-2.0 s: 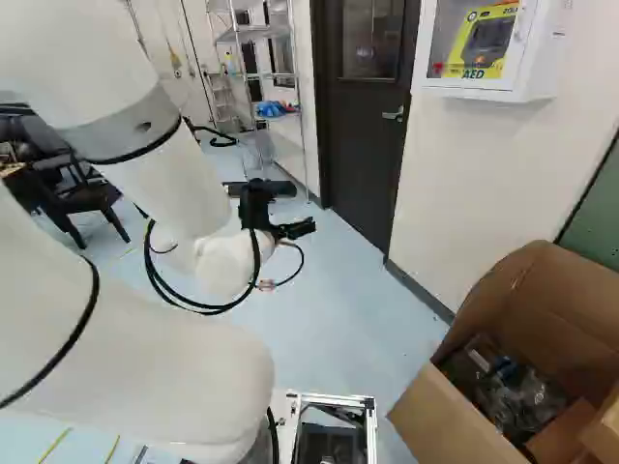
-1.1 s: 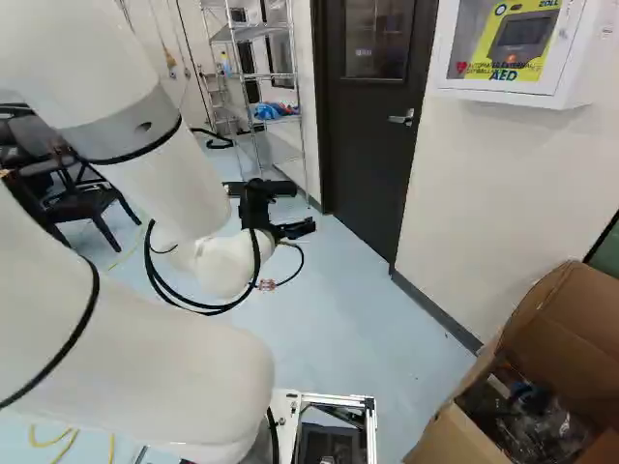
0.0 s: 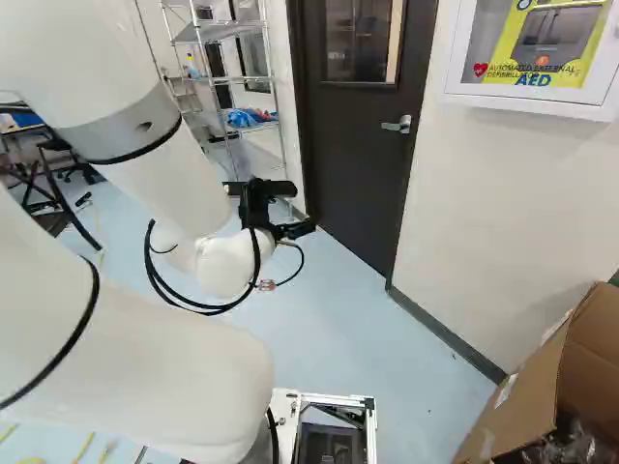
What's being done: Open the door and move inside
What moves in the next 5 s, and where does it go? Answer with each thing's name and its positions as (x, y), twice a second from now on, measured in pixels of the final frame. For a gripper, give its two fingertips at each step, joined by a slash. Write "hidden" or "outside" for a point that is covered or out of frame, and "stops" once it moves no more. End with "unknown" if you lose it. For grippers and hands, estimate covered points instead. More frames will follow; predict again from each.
dark door with window and lever handle: (360, 126) (331, 128) (310, 130) (292, 131) (275, 133) (261, 135) (249, 137) (242, 138) stops

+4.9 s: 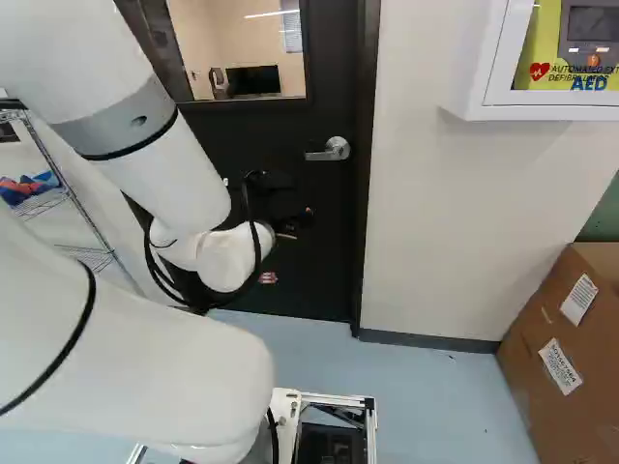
black robot gripper: (310, 211)/(313, 218) (313, 197)/(316, 205) (316, 181)/(319, 188) (318, 168)/(321, 176) (317, 155)/(320, 162) (319, 147)/(322, 155) (321, 140)/(324, 148) (323, 136)/(326, 143) (323, 142)/(326, 149) (323, 149)/(326, 157) (324, 160)/(327, 168)

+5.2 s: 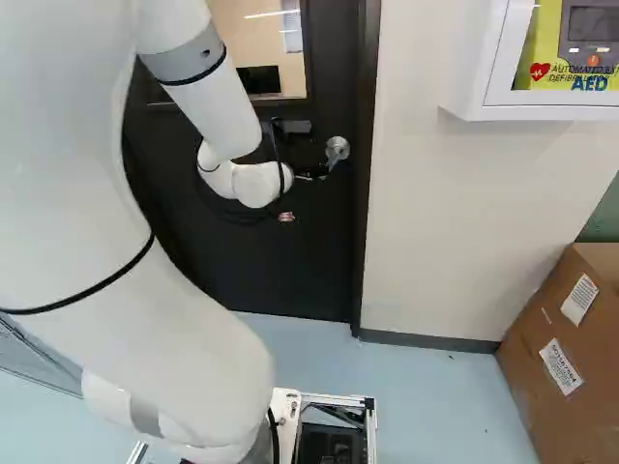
black robot gripper: (324, 165)/(327, 173) (325, 173)/(328, 181) (328, 174)/(331, 181) (331, 173)/(333, 179) (332, 171)/(334, 177) (332, 169)/(334, 175) (328, 167)/(330, 172) (324, 164)/(326, 170) (320, 162)/(322, 168) (304, 155)/(306, 161) (294, 152)/(296, 158)

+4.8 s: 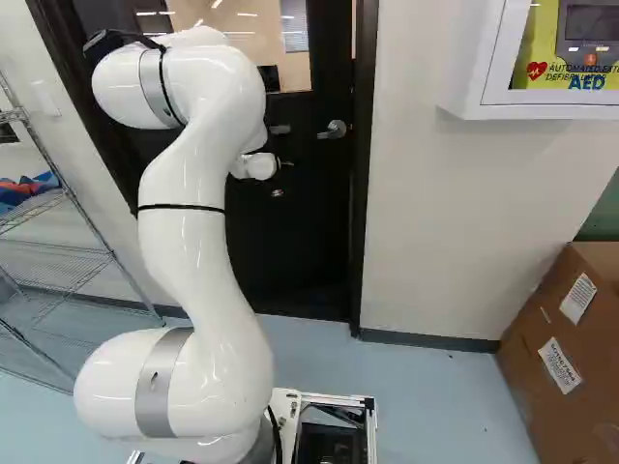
black robot gripper: (297, 153)/(299, 159) (290, 151)/(292, 157) (287, 151)/(289, 157) (286, 153)/(288, 158) (286, 154)/(288, 160) (285, 156)/(287, 162) (287, 159)/(289, 165) (291, 162)/(293, 169) (296, 168)/(298, 174) (303, 175)/(306, 182) (309, 181)/(312, 188)

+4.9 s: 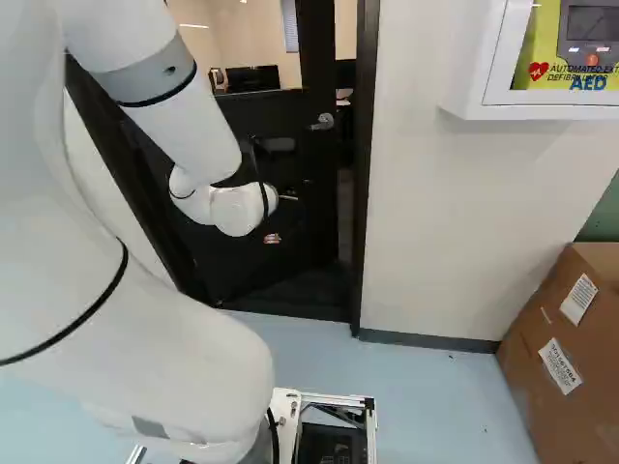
dark door with window and lever handle: (232, 129) (232, 129) (232, 129) (238, 130) (263, 131) (268, 134) (272, 136) (276, 139) (279, 141) stops

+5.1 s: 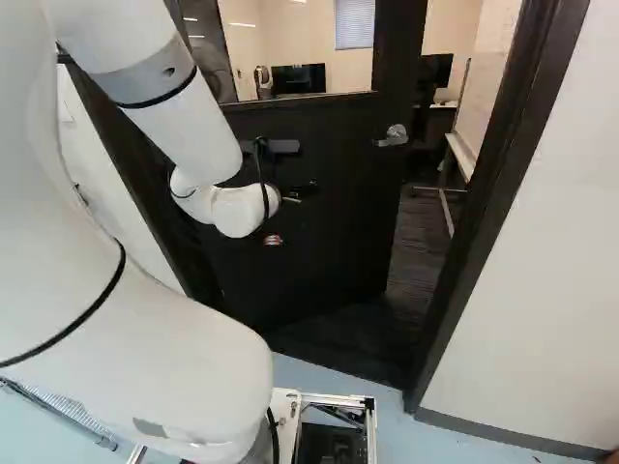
dark door with window and lever handle: (282, 144) (282, 144) (282, 144) (277, 143) (272, 141) (266, 140) (256, 138) (248, 136) (239, 135) (230, 134) (221, 133)
black robot gripper: (315, 183)/(318, 189) (321, 185)/(323, 192) (322, 183)/(324, 190) (318, 178)/(319, 186) (314, 174)/(315, 181) (309, 169)/(310, 176) (303, 166)/(304, 173) (296, 162)/(297, 169) (289, 159)/(290, 166) (281, 156)/(282, 162) (273, 153)/(275, 159)

